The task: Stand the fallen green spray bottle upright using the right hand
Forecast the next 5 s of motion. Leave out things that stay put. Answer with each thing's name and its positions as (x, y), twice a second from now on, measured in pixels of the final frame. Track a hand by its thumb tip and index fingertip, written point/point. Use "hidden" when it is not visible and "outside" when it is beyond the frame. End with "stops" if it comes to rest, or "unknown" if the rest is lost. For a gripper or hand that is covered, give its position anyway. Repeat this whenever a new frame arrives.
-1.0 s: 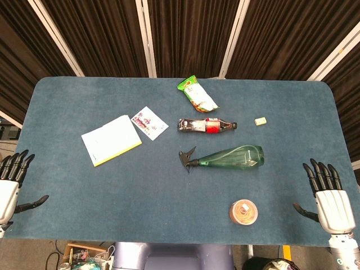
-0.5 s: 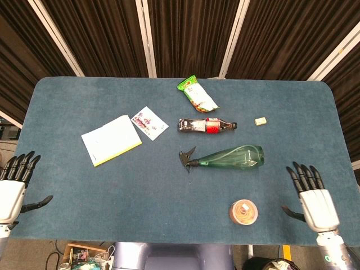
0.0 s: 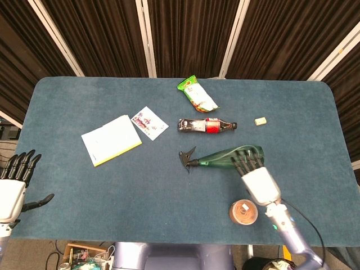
green spray bottle: (229, 157) (229, 157) (233, 154) (236, 153) (237, 150) (235, 148) (225, 150) (233, 145) (232, 157) (224, 166) (223, 158)
left robot hand: (54, 194)/(41, 155) (53, 191)/(40, 152) (55, 188)/(42, 150) (57, 187)/(45, 148) (60, 186)/(49, 148) (60, 186)/(48, 147) (59, 189)/(47, 150) stops
right robot hand: (243, 183)/(231, 157) (217, 174)/(204, 159) (217, 165)/(209, 147) (219, 160)/(212, 141) (223, 158)/(214, 137) (221, 157)/(215, 138) (223, 162)/(212, 140) (223, 159)/(229, 129) (222, 167)/(228, 148) (213, 173)/(215, 143) (213, 167)/(218, 134)

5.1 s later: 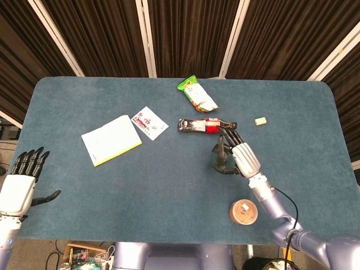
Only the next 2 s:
green spray bottle: (223, 156) (232, 145) (235, 142) (237, 140) (240, 137)
right robot hand: (214, 165)/(219, 132) (225, 157)/(229, 123) (232, 157)/(236, 120) (241, 161)/(246, 123) (251, 163)/(256, 125)

